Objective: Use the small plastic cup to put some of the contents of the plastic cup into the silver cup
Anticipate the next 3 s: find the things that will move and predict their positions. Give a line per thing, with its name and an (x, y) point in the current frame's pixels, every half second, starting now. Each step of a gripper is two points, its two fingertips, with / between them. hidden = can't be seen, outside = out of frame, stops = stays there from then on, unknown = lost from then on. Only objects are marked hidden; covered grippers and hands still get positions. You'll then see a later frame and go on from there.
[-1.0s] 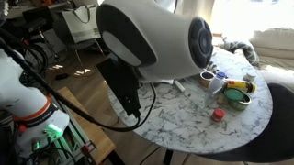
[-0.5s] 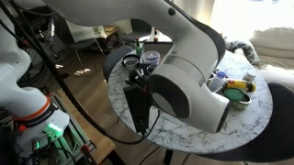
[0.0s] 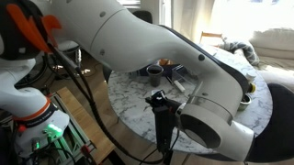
gripper: (147, 100)/(147, 99) (156, 97)/(156, 97) (157, 95)/(157, 94) (158, 96)/(158, 95) (158, 104)/(159, 94) (162, 111)/(162, 94) (172, 100)/(166, 82)

